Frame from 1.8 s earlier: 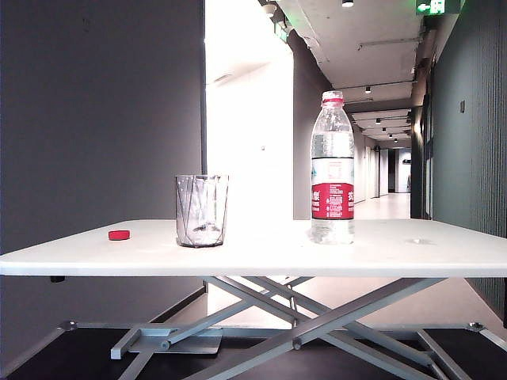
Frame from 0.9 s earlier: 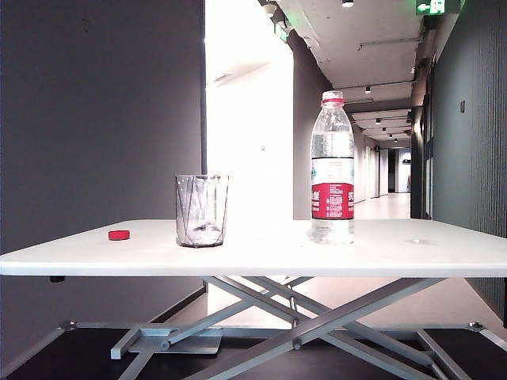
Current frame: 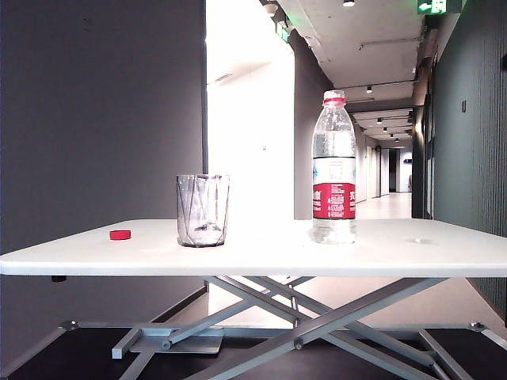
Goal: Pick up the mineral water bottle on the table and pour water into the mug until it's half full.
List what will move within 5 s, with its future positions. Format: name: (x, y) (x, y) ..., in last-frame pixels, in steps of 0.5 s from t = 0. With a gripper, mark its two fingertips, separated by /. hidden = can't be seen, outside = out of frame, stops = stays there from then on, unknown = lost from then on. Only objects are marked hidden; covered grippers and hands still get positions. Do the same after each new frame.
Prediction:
clear water bottle with red label: (333, 169) (333, 169) (333, 169) (333, 169) (333, 169) (334, 169) (334, 169) (334, 168) (331, 168) (317, 162) (286, 167)
robot's right gripper: outside (440, 51)/(490, 60) (392, 96)/(435, 102) (352, 153)/(383, 157) (330, 174)/(355, 177) (314, 175)/(340, 177) (314, 175)/(340, 177) (319, 175)/(331, 176) (317, 172)/(329, 174) (300, 164)/(312, 162) (270, 175)/(285, 167)

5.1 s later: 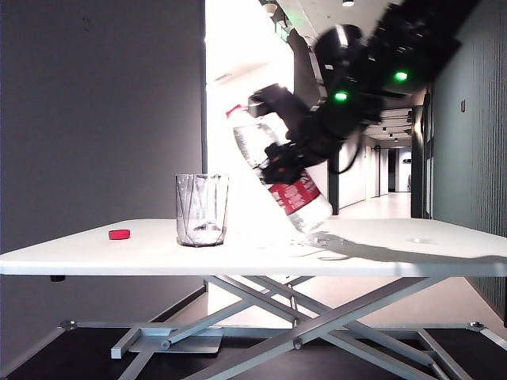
clear water bottle with red label: (278, 169) (286, 167) (292, 166) (295, 164) (289, 158) (292, 157) (292, 156) (290, 155) (294, 154) (339, 149) (342, 166)
robot's right gripper: (265, 175)/(279, 165) (278, 176)/(288, 161) (291, 176)/(297, 158) (298, 176)/(299, 157) (287, 167)/(287, 147) (292, 166)/(291, 146) (292, 165)/(290, 146) (289, 165)/(291, 146) (280, 161)/(295, 154) (333, 143)/(344, 144) (327, 172)/(336, 173)

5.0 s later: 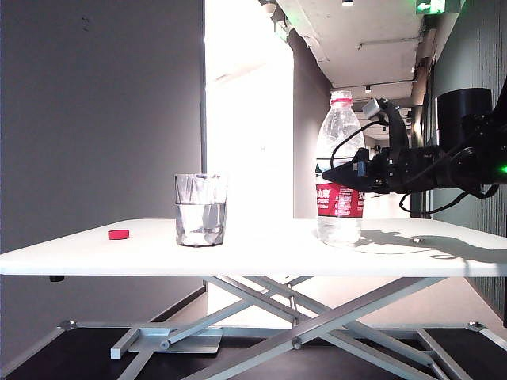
robot's right gripper: (327, 173)/(336, 174) (319, 173)/(343, 174) (328, 161)/(347, 160) (369, 142)/(380, 146) (418, 129)/(419, 129) (475, 121)/(477, 121) outside outside outside outside outside

